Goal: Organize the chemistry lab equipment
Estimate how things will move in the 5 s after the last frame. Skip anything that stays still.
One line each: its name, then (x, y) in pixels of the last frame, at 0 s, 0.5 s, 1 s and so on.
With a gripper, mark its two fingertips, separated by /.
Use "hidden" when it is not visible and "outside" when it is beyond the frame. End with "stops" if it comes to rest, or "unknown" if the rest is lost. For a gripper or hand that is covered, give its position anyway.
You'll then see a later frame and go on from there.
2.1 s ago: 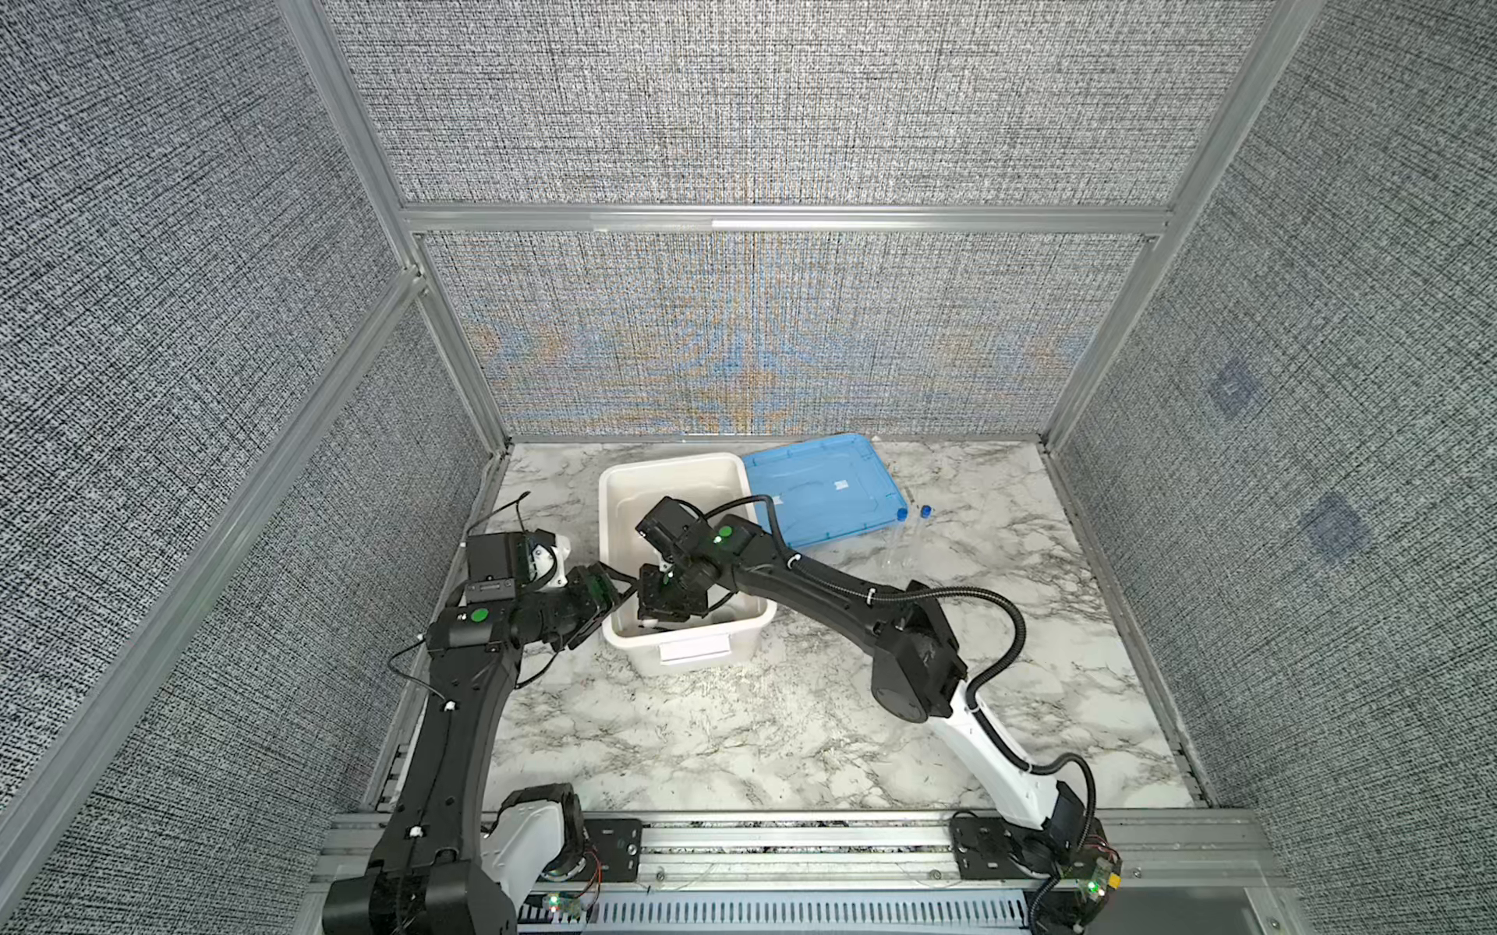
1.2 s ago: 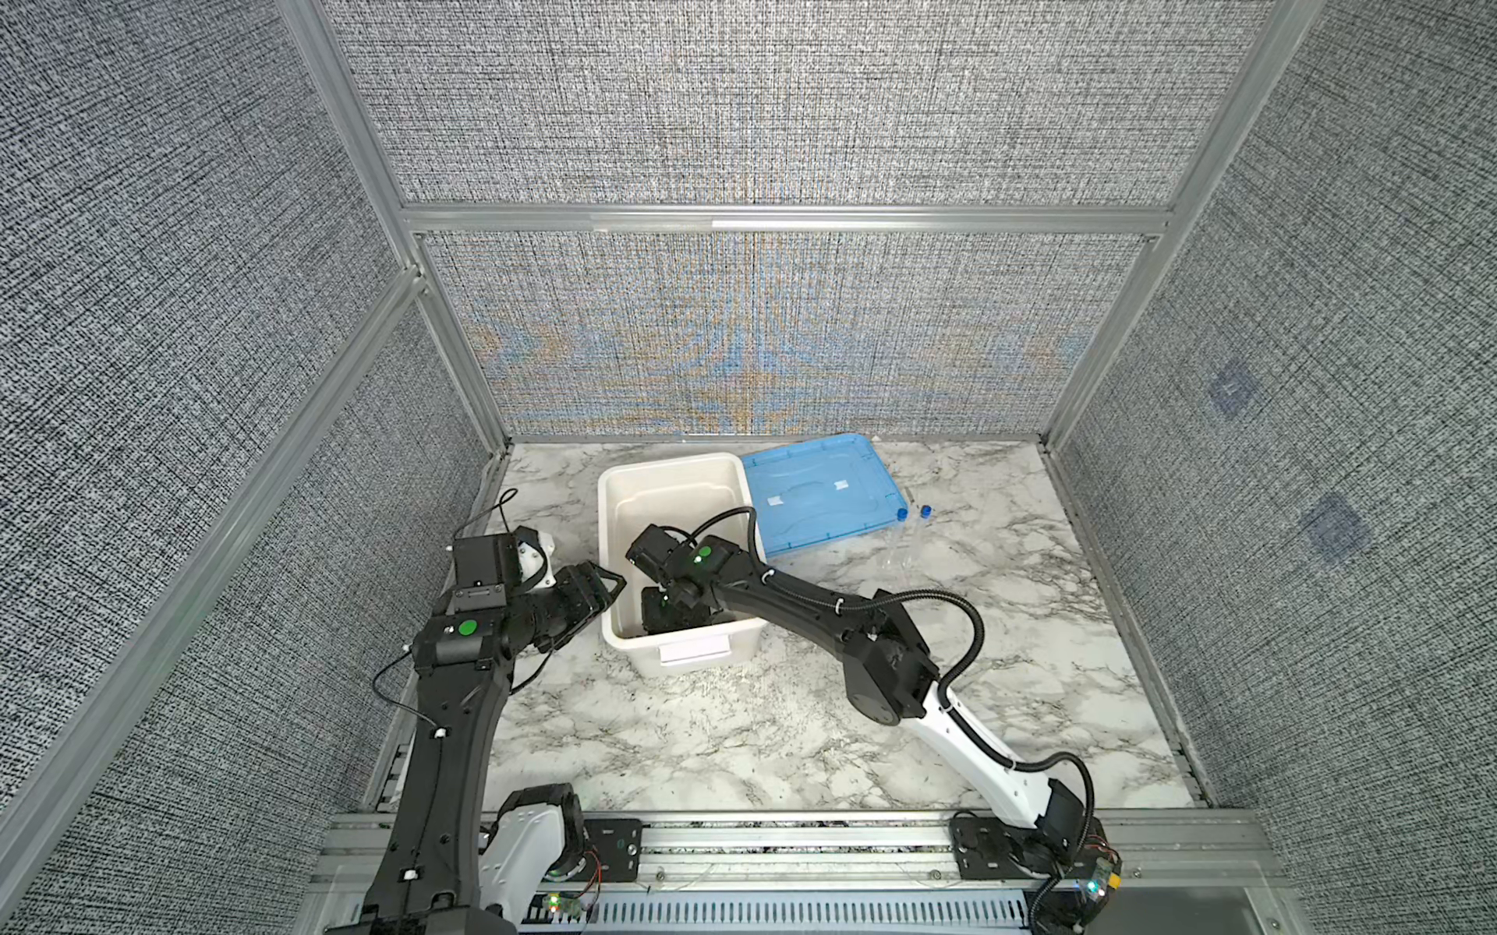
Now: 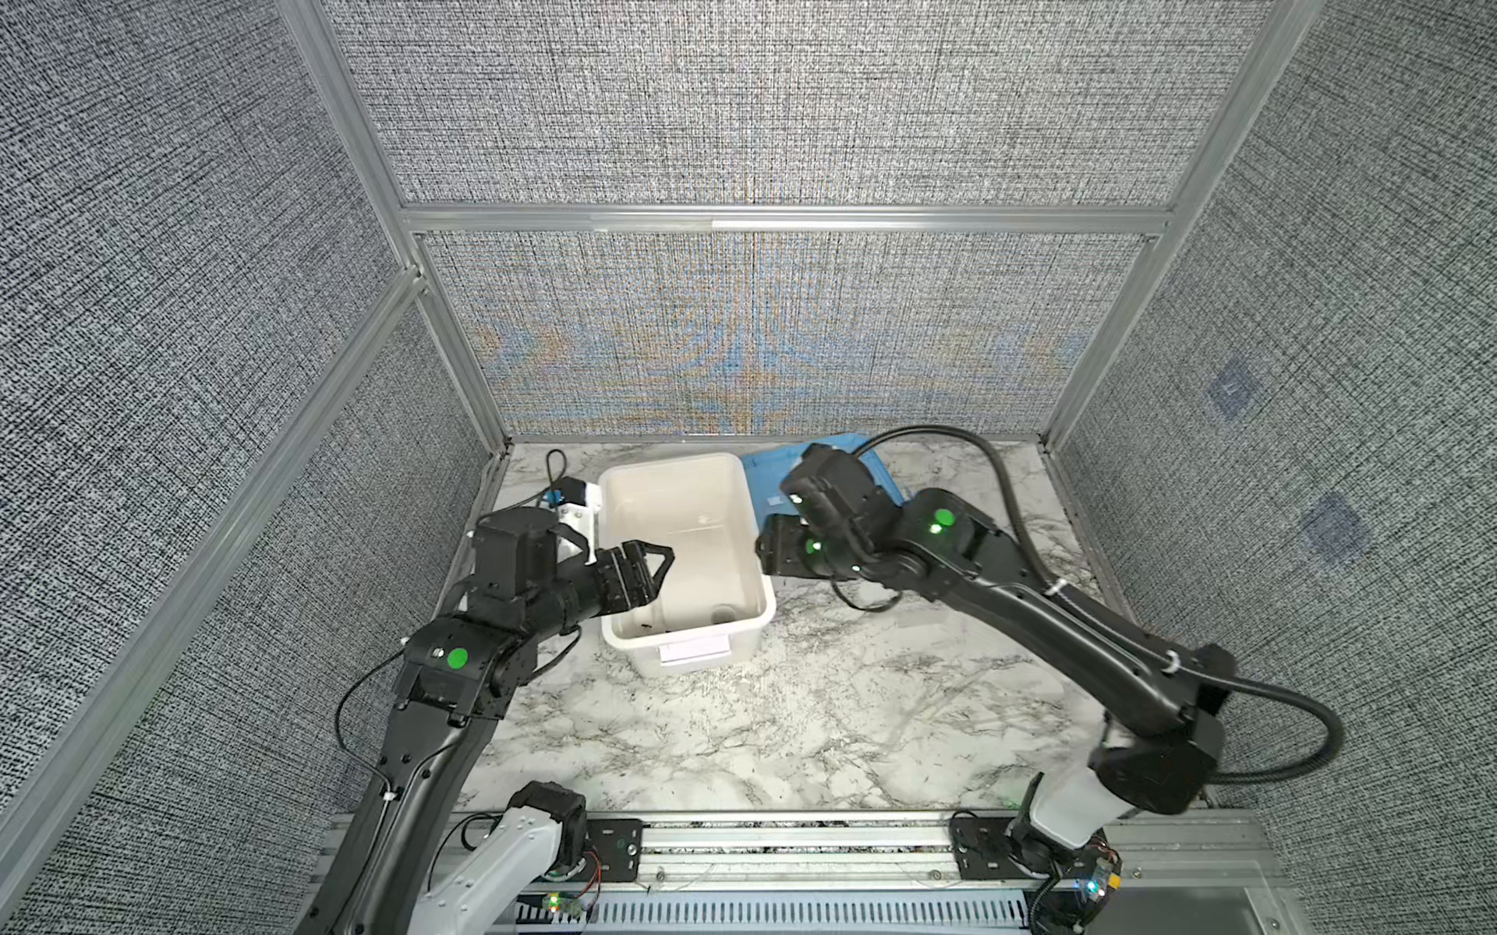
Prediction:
robot's left gripper: (629, 563)/(670, 553) (722, 558)/(767, 566) (795, 585)/(837, 605) (773, 591)/(816, 611) (764, 591)/(807, 611) (764, 593)/(807, 614) (763, 597)/(806, 618) (754, 601)/(798, 623) (750, 599)/(795, 621) (719, 590)/(767, 609) (632, 575)/(685, 577)
robot's right gripper: (758, 544)/(802, 547) (962, 585)/(1005, 605) (1007, 654)/(1072, 698) (994, 697)/(1050, 744) (1003, 700)/(1032, 736) (998, 704)/(1018, 733) (966, 707)/(984, 733) (962, 721)/(976, 740) (966, 726)/(971, 733) (988, 705)/(993, 712) (977, 610)/(983, 614)

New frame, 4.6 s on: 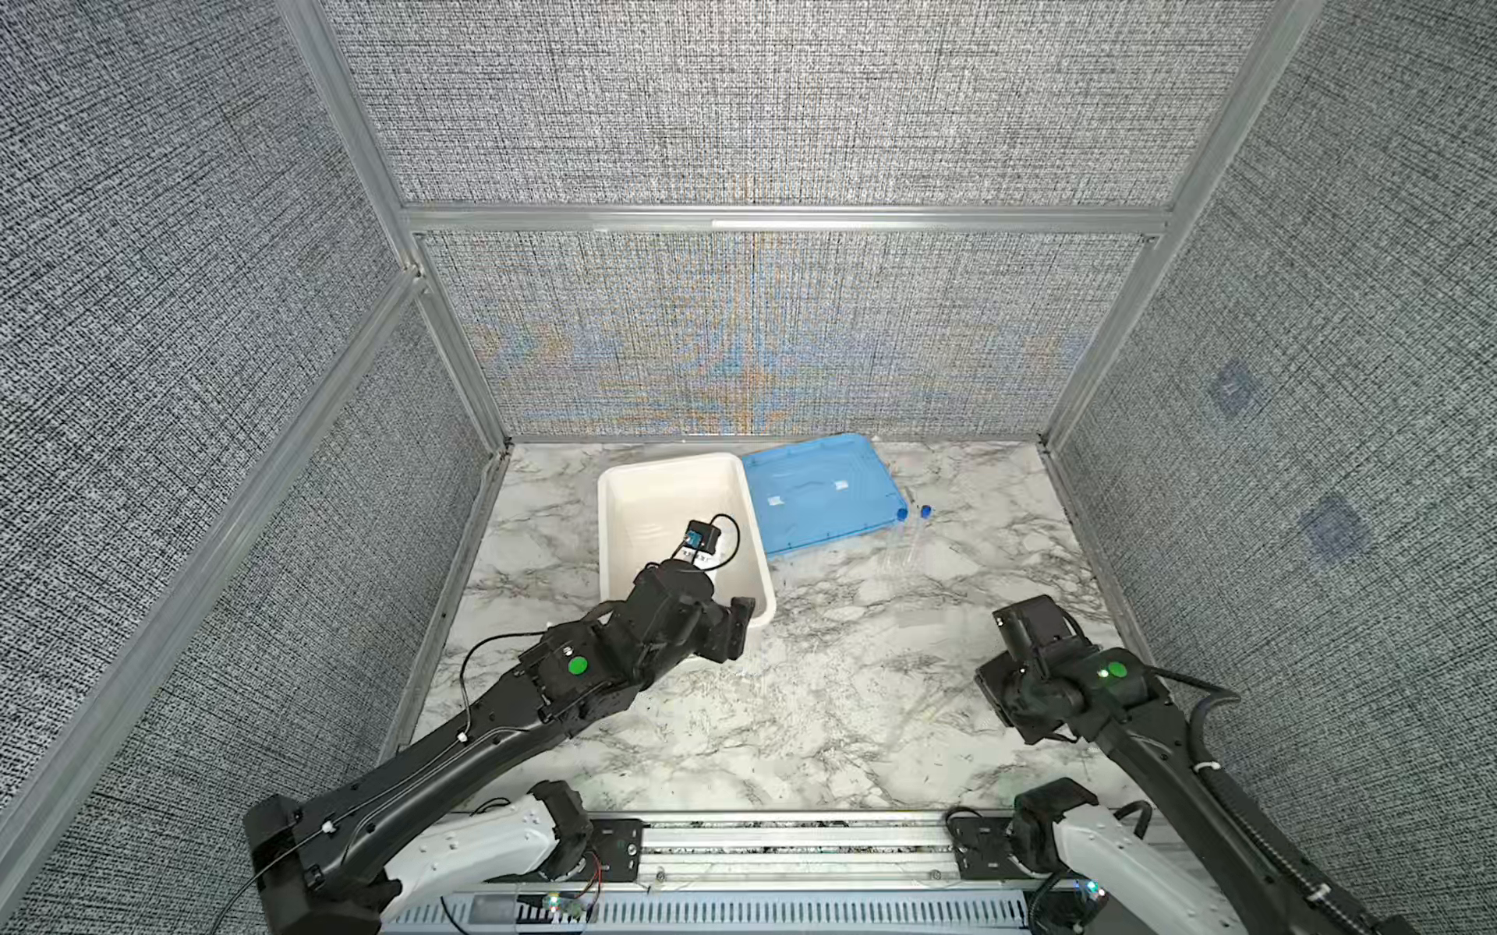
robot's left gripper: (703, 587)/(752, 602) (619, 575)/(673, 575) (557, 587)/(610, 571) (549, 633)/(598, 608) (570, 630)/(614, 606) (582, 623)/(624, 599) stops
robot's right gripper: (991, 692)/(995, 699) (953, 587)/(959, 590) (760, 560)/(765, 559) (717, 575)/(722, 573) (740, 583)/(745, 582) (737, 589)/(747, 587) (720, 576)/(749, 572) (744, 561)/(781, 559) (840, 617)/(878, 626) (869, 694)/(905, 712) (870, 723)/(905, 745)

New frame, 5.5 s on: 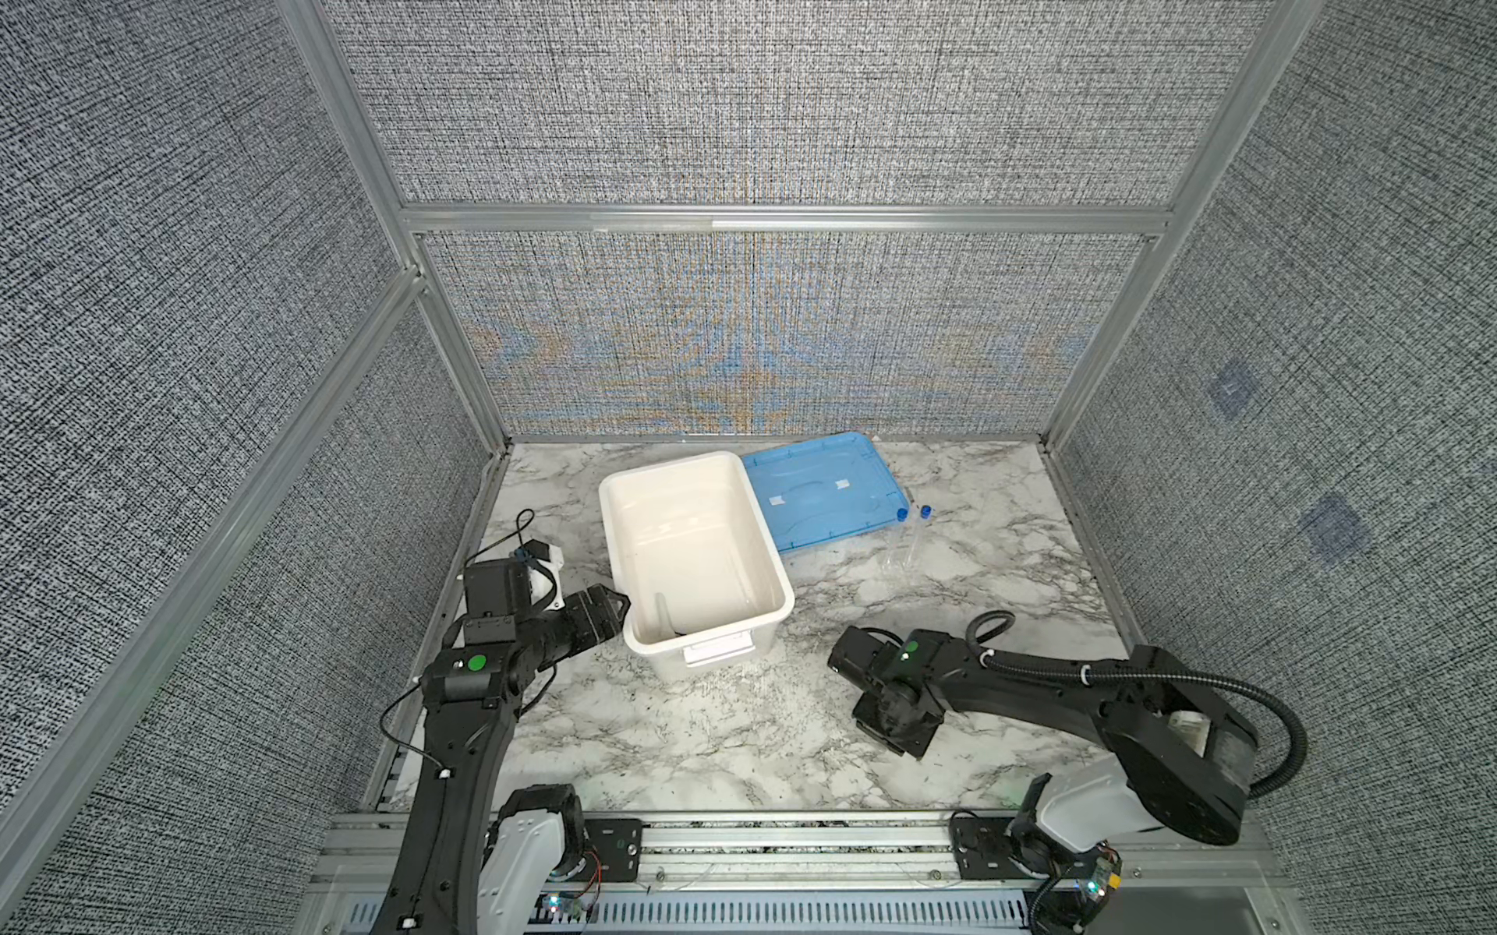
robot's right gripper: (879, 738)/(888, 744) (857, 734)/(859, 735) (817, 617)/(821, 618) (711, 580)/(715, 580) (673, 594)/(676, 594) (662, 605)/(666, 604) (652, 615)/(660, 614) (649, 599)/(665, 597) (689, 554)/(710, 553) (849, 591)/(883, 599) (923, 694)/(953, 718)

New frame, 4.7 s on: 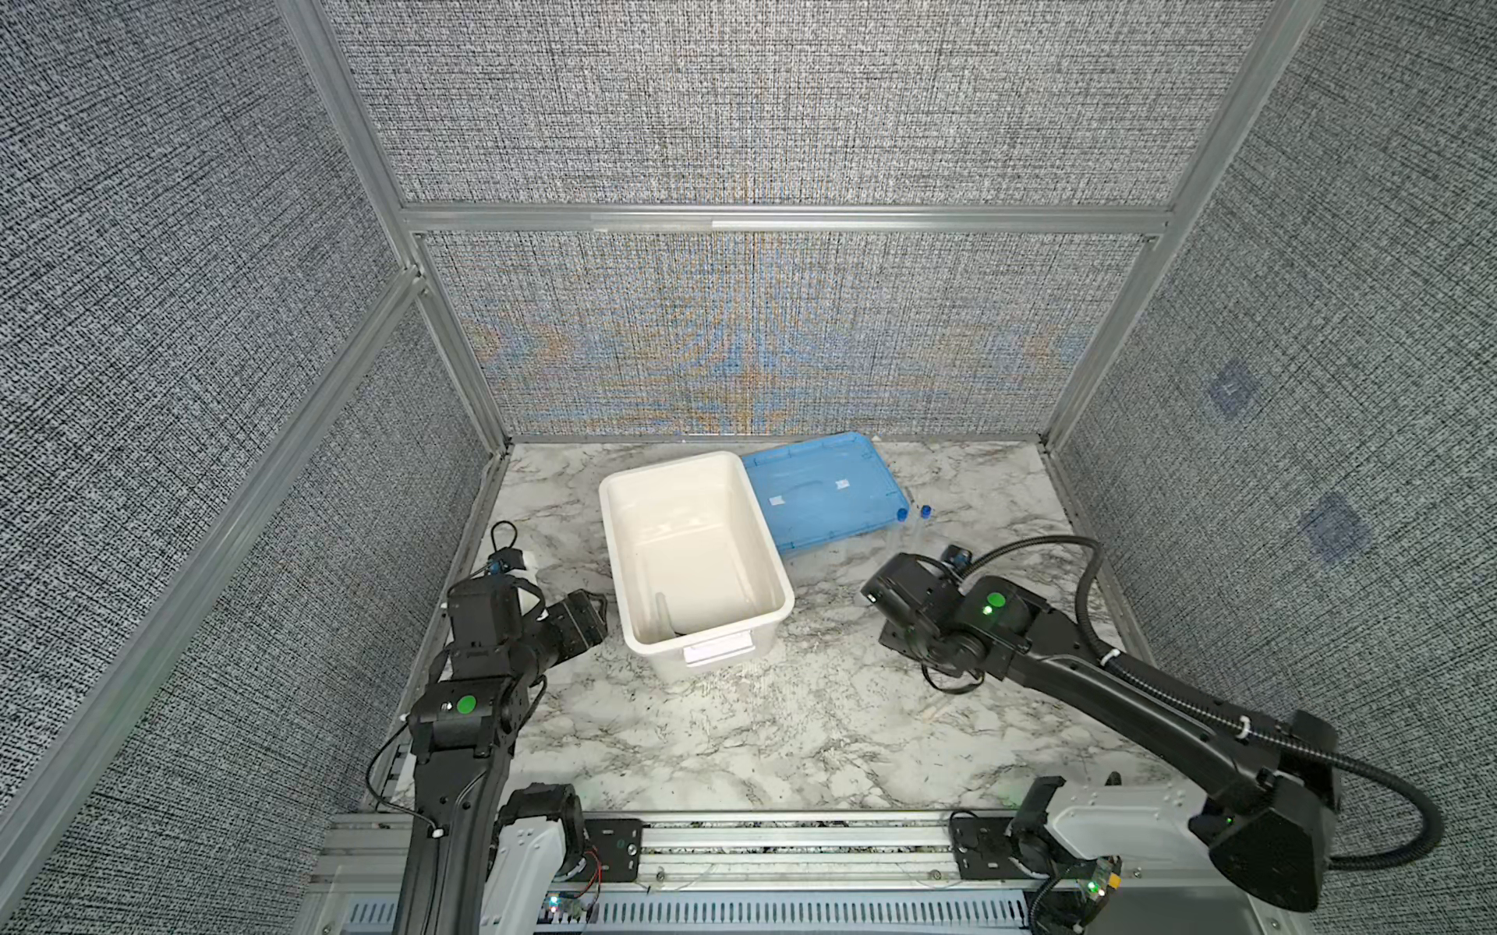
robot's left gripper: (559, 620)/(604, 599) (562, 620)/(606, 600) (563, 621)/(607, 600) (563, 620)/(607, 600) (563, 620)/(607, 600) (562, 620)/(607, 600) (562, 620)/(607, 600) (575, 619)/(617, 599) (580, 607)/(619, 586) (624, 574)/(645, 554) (617, 582)/(642, 561)
robot's right gripper: (895, 625)/(929, 640) (915, 698)/(943, 721) (919, 714)/(936, 730) (927, 716)/(938, 727) (935, 720)/(942, 728) (919, 719)/(925, 726) (903, 716)/(908, 720) (847, 671)/(851, 672) (794, 609)/(798, 609) (757, 595)/(760, 594) (738, 581)/(741, 580)

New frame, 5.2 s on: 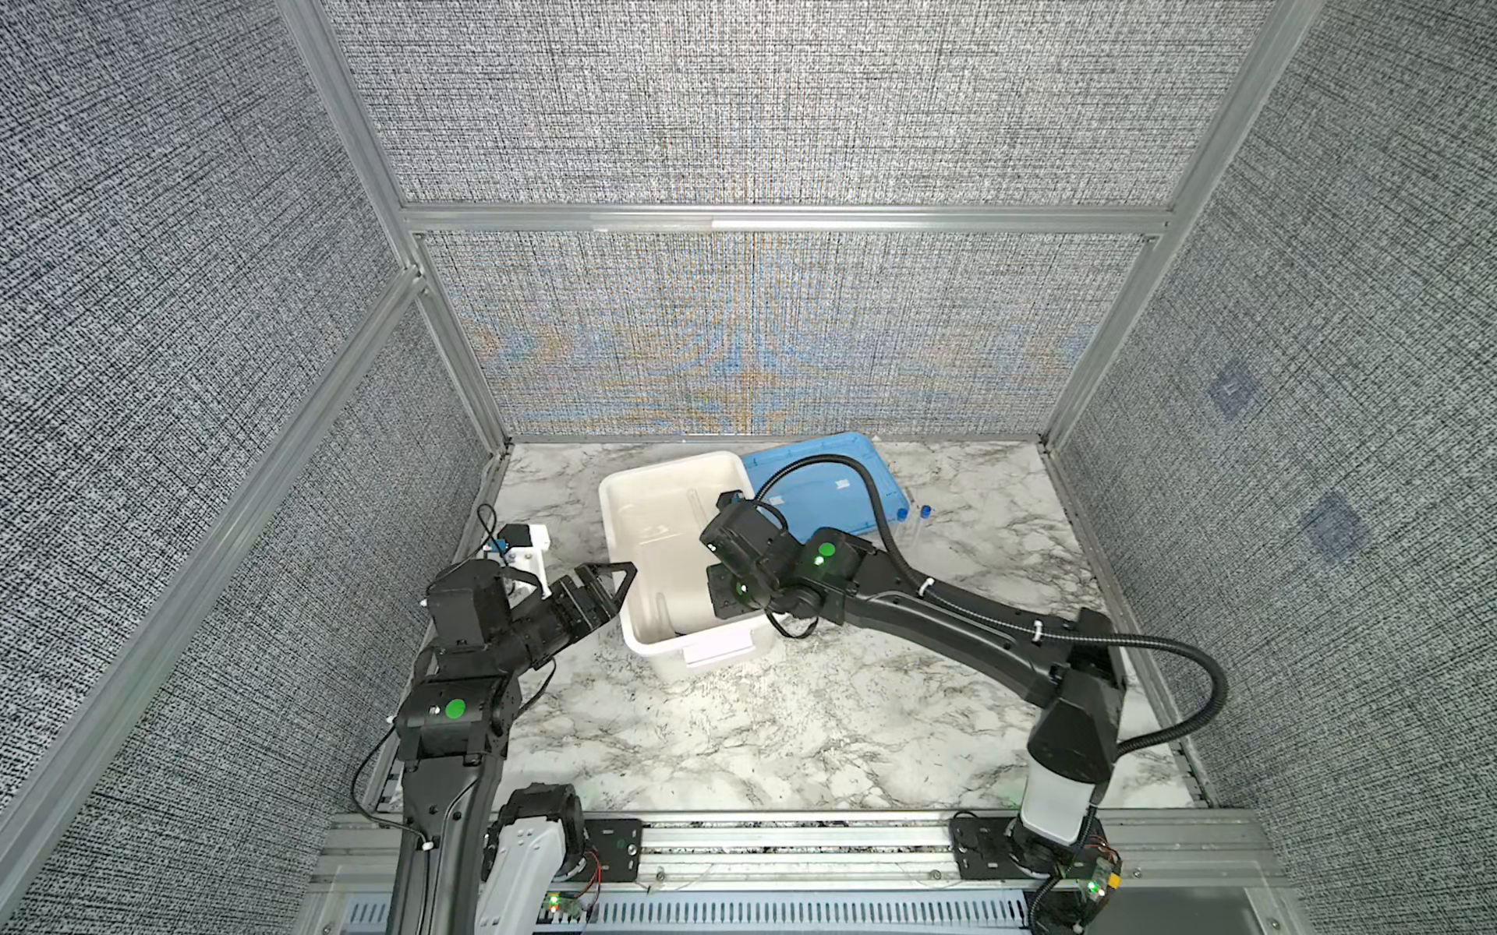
white plastic bin: (692, 561) (692, 561) (692, 561) (692, 561) (692, 561) (692, 561) (692, 561) (692, 561) (699, 575) (739, 591) (744, 591)
robot's left gripper: (601, 590)/(632, 568) (569, 616)/(609, 592) (567, 624)/(608, 600) (566, 625)/(608, 602) (571, 625)/(611, 602) (567, 618)/(609, 593) (571, 626)/(614, 601) (567, 620)/(611, 595) (573, 613)/(614, 586) (592, 608)/(626, 580) (598, 595)/(630, 566)
robot's right gripper: (724, 582)/(727, 581) (719, 595)/(722, 594) (724, 610)/(727, 609) (724, 616)/(727, 615) (707, 604)/(727, 599) (688, 578)/(719, 570) (759, 590)/(796, 578) (769, 589)/(789, 584) (799, 602)/(804, 600) (843, 610)/(856, 605) (834, 592)/(857, 586)

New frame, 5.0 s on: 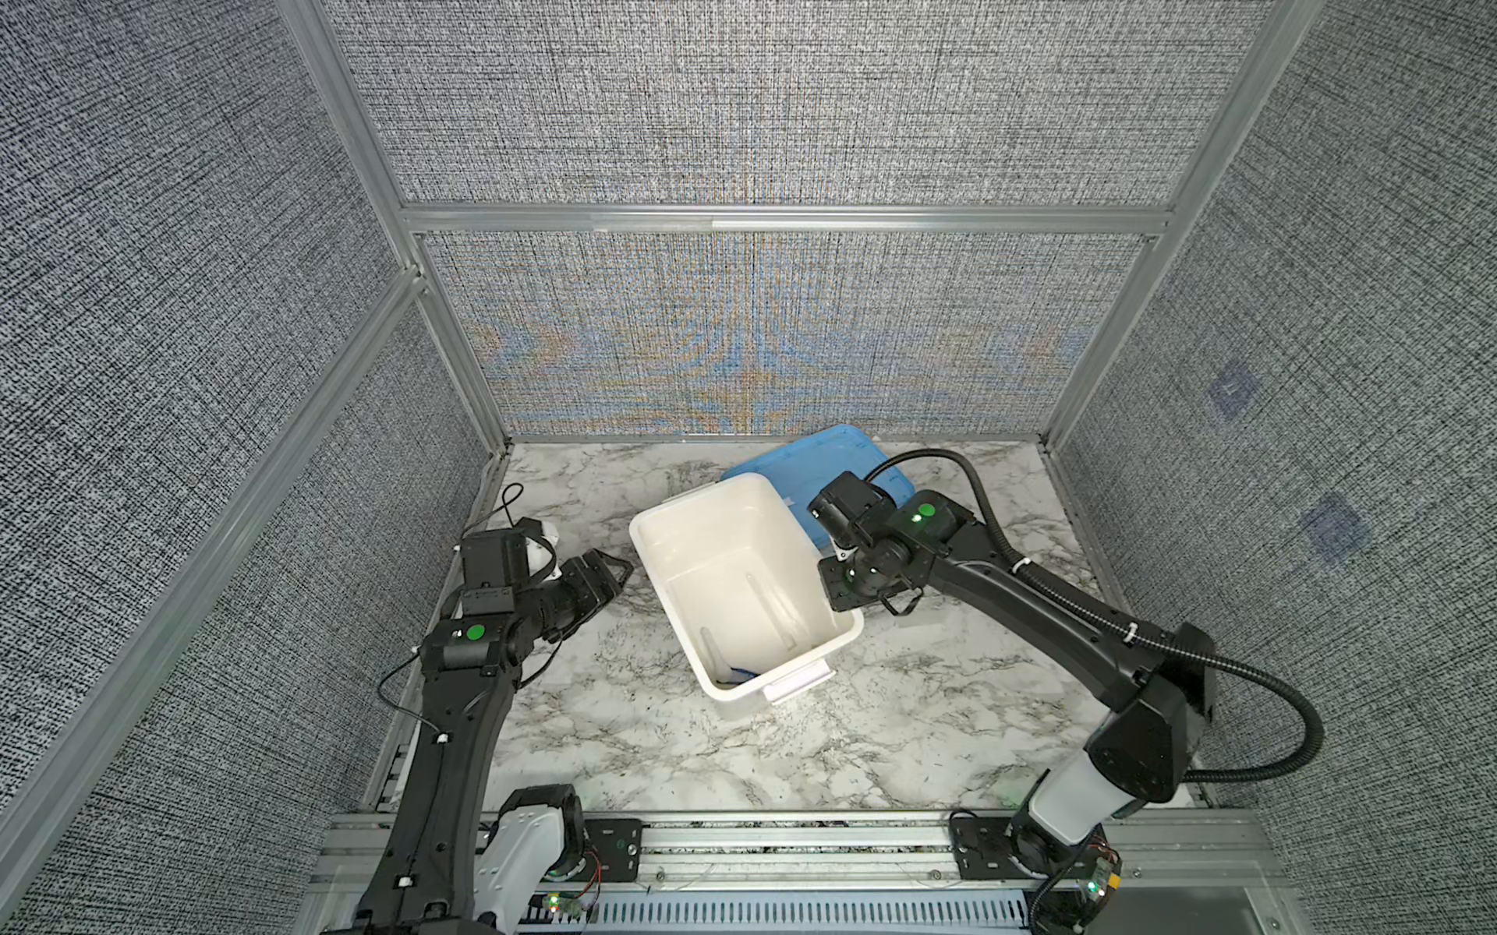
white plastic bin: (744, 591) (744, 591) (744, 591) (732, 587) (703, 590) (675, 593) stops
robot's left gripper: (598, 595)/(630, 566) (615, 595)/(648, 569) (634, 580)/(670, 557) (602, 588)/(632, 569) (546, 619)/(576, 596) (529, 625)/(559, 595) (517, 618)/(548, 584) (516, 629)/(551, 593) (516, 630)/(552, 595) (554, 584)/(588, 554) (551, 580)/(588, 550)
robot's right gripper: (834, 592)/(857, 586) (816, 588)/(837, 582) (816, 562)/(838, 556) (803, 531)/(825, 527) (768, 503)/(792, 502) (761, 530)/(780, 527) (754, 554)/(766, 551) (759, 549)/(762, 548) (765, 537)/(766, 537) (761, 509)/(762, 509) (759, 546)/(774, 541)

